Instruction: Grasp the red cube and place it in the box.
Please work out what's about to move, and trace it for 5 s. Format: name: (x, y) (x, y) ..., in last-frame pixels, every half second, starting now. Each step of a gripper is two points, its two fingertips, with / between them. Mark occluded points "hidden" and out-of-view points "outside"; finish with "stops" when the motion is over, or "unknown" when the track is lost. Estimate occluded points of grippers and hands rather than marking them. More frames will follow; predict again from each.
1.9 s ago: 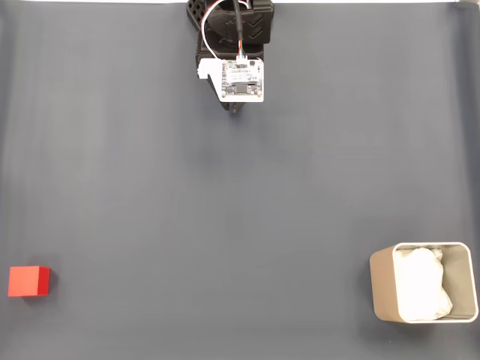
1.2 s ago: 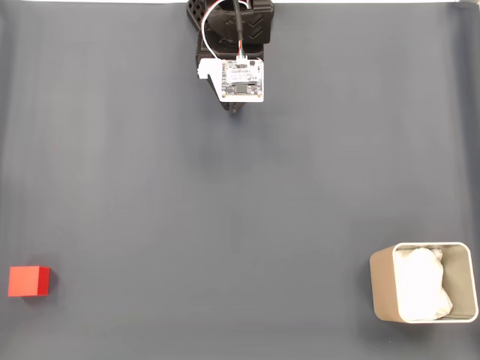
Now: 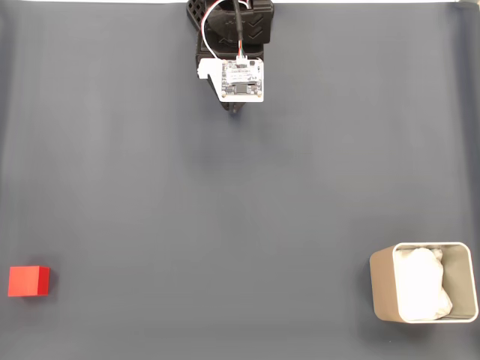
black robot gripper: (227, 110)/(235, 112) (227, 110)/(234, 113) (227, 128)/(235, 130) (229, 143)/(239, 145) (188, 169)/(197, 172) (94, 192)/(102, 198) (35, 205)/(44, 214) (19, 224)/(37, 244) (5, 240)/(42, 280) (0, 253)/(55, 301) (2, 261)/(63, 309)

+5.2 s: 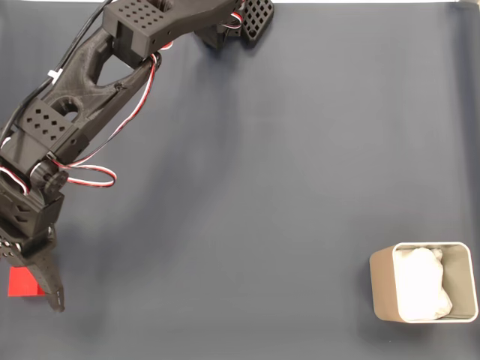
red cube: (29, 281) (29, 281) (29, 282) (31, 283) (36, 285) (37, 286) (40, 288) (44, 290) (44, 290) (45, 291) (48, 292)
black robot gripper: (2, 262)/(60, 311) (3, 263)/(59, 312) (7, 266)/(66, 316) (15, 272)/(79, 320) (20, 274)/(88, 319) (21, 272)/(91, 314) (24, 273)/(93, 316) (29, 277)/(97, 321) (29, 277)/(97, 321) (29, 277)/(97, 321) (32, 279)/(101, 323)

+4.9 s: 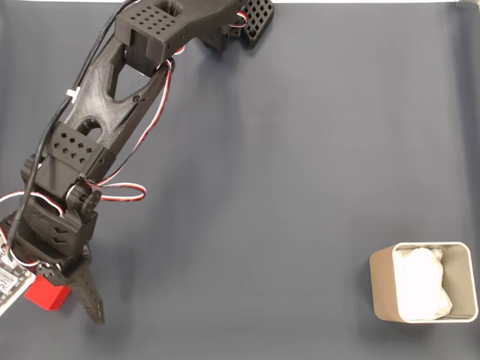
red cube: (48, 292) (49, 292) (49, 292) (48, 291) (47, 290) (68, 301) (137, 311) (239, 321) (322, 310) (392, 283) (448, 262)
black robot gripper: (31, 279)/(101, 323) (34, 280)/(103, 322) (34, 280)/(95, 318) (33, 280)/(81, 310) (33, 281)/(67, 301) (53, 293)/(90, 310) (121, 307)/(159, 315) (220, 321)/(259, 318) (301, 313)/(339, 301) (370, 290)/(406, 269) (425, 272)/(459, 244)

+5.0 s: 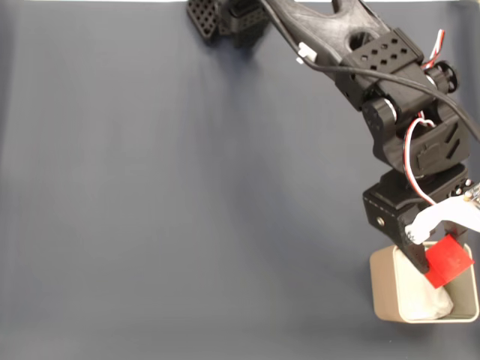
red cube: (448, 262) (453, 269) (453, 273) (450, 273) (447, 273) (438, 276) (425, 280) (412, 284) stops
black robot gripper: (425, 272)/(459, 244) (430, 281)/(463, 252) (432, 284)/(465, 256) (431, 284)/(467, 255) (430, 284)/(469, 254) (431, 284)/(471, 252) (432, 285)/(475, 248) (433, 286)/(478, 245) (397, 293)/(428, 271) (351, 301)/(365, 303) (296, 231)/(308, 232)

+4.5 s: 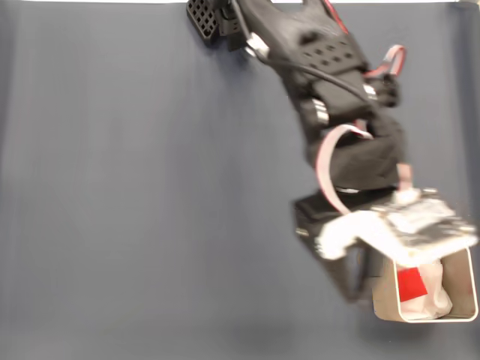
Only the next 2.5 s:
black robot gripper: (351, 301)/(365, 303) (296, 231)/(308, 232) (241, 161)/(251, 162) (230, 137)/(238, 138) (229, 125)/(237, 127) (228, 112)/(236, 115)

